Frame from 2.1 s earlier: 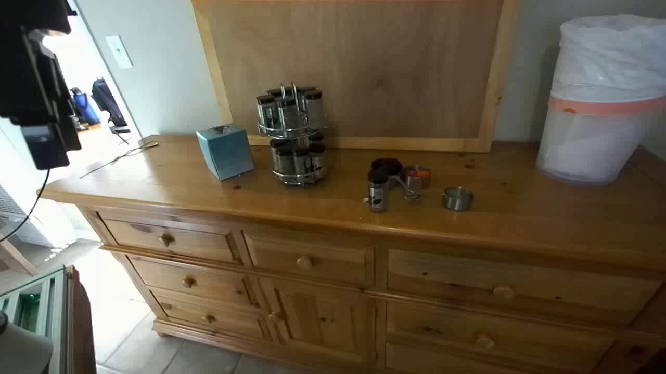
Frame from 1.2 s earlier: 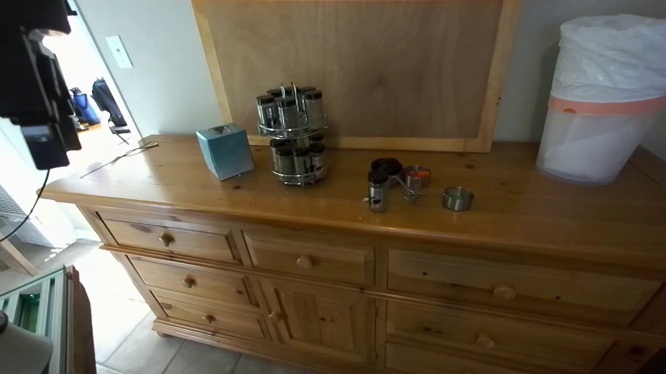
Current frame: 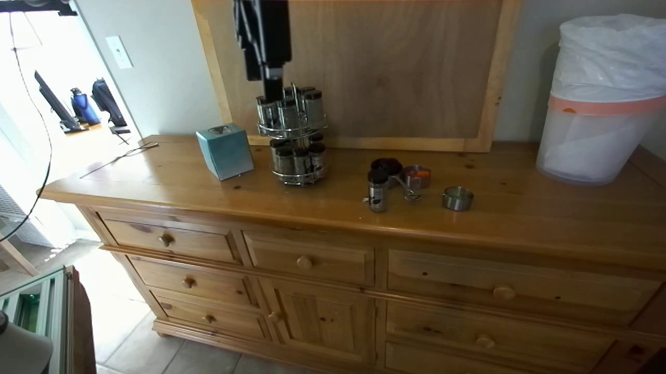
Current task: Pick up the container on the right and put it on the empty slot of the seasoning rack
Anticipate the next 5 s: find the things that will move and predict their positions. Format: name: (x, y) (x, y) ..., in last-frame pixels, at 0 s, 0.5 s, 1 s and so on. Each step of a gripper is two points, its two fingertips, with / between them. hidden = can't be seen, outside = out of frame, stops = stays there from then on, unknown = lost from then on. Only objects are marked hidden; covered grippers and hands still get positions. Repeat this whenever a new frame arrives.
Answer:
glass spice jar with black lid: (378, 191) (378, 191) (378, 191) (378, 191) (378, 191) (378, 191) (378, 191) (378, 191) (378, 193) (372, 187) (359, 171)
gripper: (275, 100)/(258, 83) (351, 134)/(330, 110) (365, 146)/(347, 121) (365, 145)/(347, 120) (376, 153)/(356, 130) (394, 180)/(373, 155) (392, 187)/(374, 163) (392, 190)/(379, 165) (383, 197)/(374, 175) (377, 196)/(372, 182) (362, 179)/(357, 166)

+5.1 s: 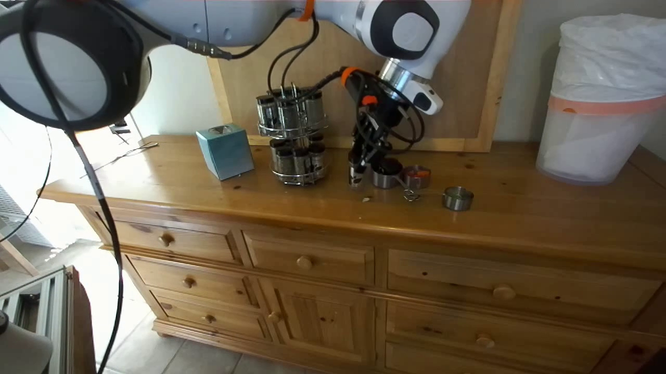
glass spice jar with black lid: (357, 169) (340, 139) (336, 114) (331, 91) (322, 99) (313, 106) (308, 105) (305, 105) (304, 106) (304, 110) (304, 113)
gripper: (358, 173)/(352, 161) (339, 136)/(333, 128) (338, 93)/(331, 87) (332, 84)/(323, 78) (328, 92)/(321, 86) (314, 103)/(306, 96) (308, 101)/(300, 94) (308, 103)/(299, 96) (307, 105)/(297, 97) (306, 109)/(297, 101) (308, 115)/(296, 106)

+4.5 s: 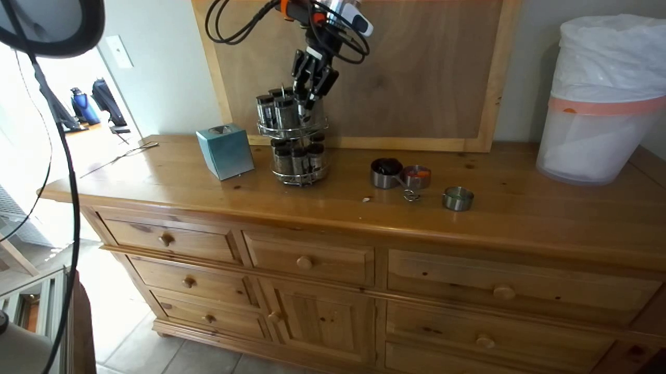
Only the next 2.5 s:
gripper: (306, 109)/(297, 101) (307, 115)/(296, 106) (315, 114)/(296, 101) (315, 102)/(295, 93) (310, 76)/(290, 71) (275, 31)/(272, 32)

